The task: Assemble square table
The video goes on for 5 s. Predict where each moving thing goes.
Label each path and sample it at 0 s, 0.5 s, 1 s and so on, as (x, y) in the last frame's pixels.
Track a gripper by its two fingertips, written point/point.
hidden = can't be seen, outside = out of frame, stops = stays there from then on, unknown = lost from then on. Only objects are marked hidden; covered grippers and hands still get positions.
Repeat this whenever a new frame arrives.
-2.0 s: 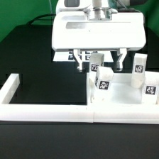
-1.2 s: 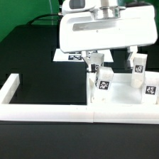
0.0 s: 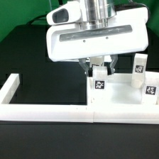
white table leg: (100, 84) (96, 85) (96, 85) (101, 85) (103, 85) (102, 85) (99, 85) stops
gripper: (93, 76)/(107, 75) (91, 77)/(103, 79) (93, 76)/(99, 80) (92, 79)/(119, 81) (92, 80)/(122, 77) (96, 79)/(114, 78) (94, 79)/(107, 80) (98, 78)/(105, 81) (92, 77)/(113, 82) (83, 80)/(112, 78) (86, 81)/(111, 77)

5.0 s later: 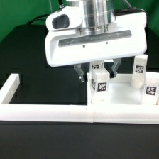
gripper: (86, 81)/(111, 77) (91, 79)/(104, 79) (97, 78)/(103, 82) (100, 79)/(104, 84) (90, 80)/(116, 82) (85, 87)/(115, 84) (92, 86)/(106, 86) (93, 85)/(101, 89) (96, 84)/(100, 89) (85, 81)/(110, 87) (84, 87)/(115, 85)

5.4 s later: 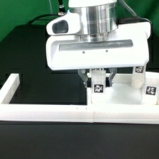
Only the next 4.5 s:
gripper: (92, 86)/(105, 86) (92, 85)/(101, 89) (93, 84)/(97, 89) (102, 83)/(95, 88) (101, 81)/(111, 91) (93, 82)/(115, 89) (94, 83)/(111, 87) (101, 82)/(104, 87) (103, 83)/(99, 88) (102, 80)/(102, 90)

